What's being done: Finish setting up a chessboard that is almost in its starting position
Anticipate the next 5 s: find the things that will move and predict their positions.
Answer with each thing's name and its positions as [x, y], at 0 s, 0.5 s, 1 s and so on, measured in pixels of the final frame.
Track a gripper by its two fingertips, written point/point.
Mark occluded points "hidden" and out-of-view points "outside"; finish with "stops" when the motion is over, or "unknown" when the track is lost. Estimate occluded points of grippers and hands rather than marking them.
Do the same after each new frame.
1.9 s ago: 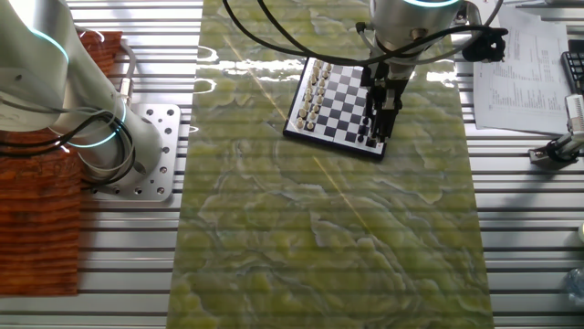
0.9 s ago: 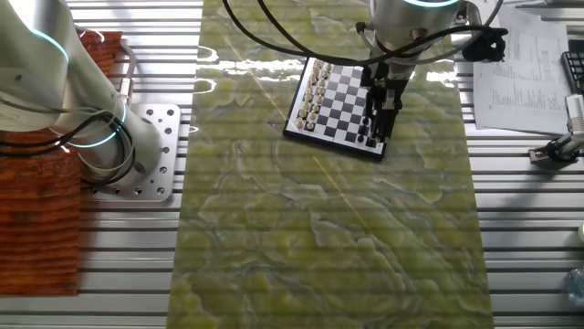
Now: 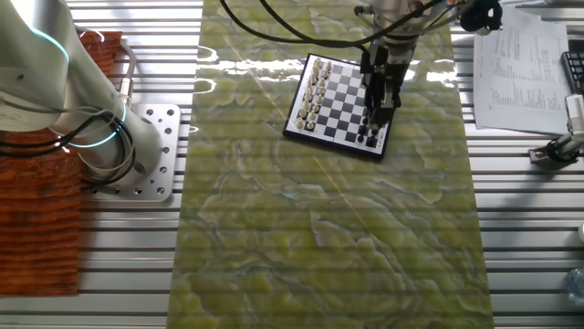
black robot gripper: [374, 128]/[377, 119] [374, 121]/[378, 111] [377, 113]/[380, 103] [385, 99]/[388, 89] [394, 83]/[398, 74] [401, 88]/[403, 79] [401, 87]/[404, 78] [401, 87]/[404, 78] [399, 87]/[402, 78] [399, 85]/[402, 76] [389, 67]/[392, 58]

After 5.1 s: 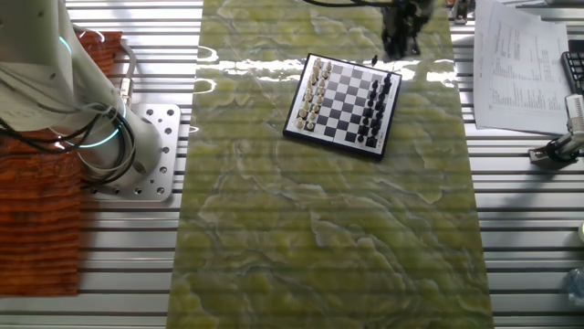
black robot gripper: [386, 62]/[390, 53] [382, 59]/[385, 50] [381, 59]/[384, 50] [384, 57]/[387, 48] [383, 57]/[386, 48] [379, 57]/[381, 48] [377, 61]/[379, 52] [375, 63]/[378, 54] stops

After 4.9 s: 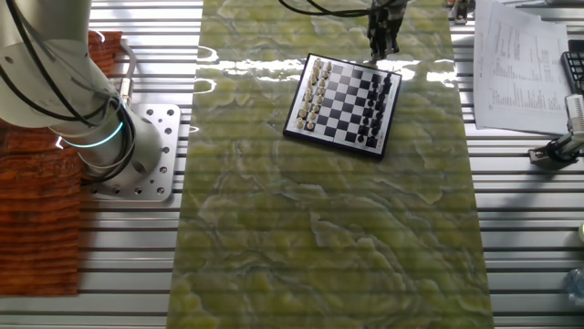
black chess pawn: [374, 59] [376, 60] [377, 61] [379, 62] [377, 66] [378, 70] [378, 73] stops
black robot gripper: [373, 61]/[375, 57] [375, 62]/[377, 57] [376, 63]/[378, 58] [378, 65]/[380, 59] [376, 69]/[378, 63] [377, 73]/[379, 68] [377, 76]/[379, 70] stops

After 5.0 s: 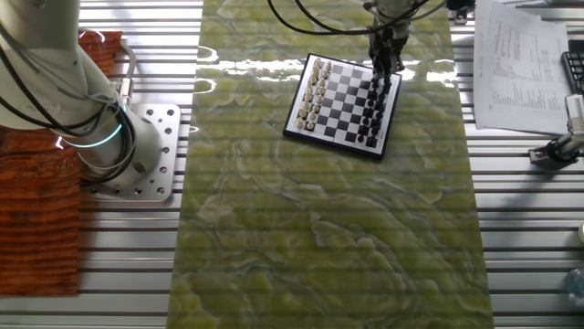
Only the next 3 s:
black robot gripper: [376, 78]/[378, 73] [376, 79]/[378, 72] [379, 79]/[381, 69] [382, 71]/[384, 62] [380, 58]/[383, 49] [377, 46]/[380, 36] [375, 37]/[378, 28]

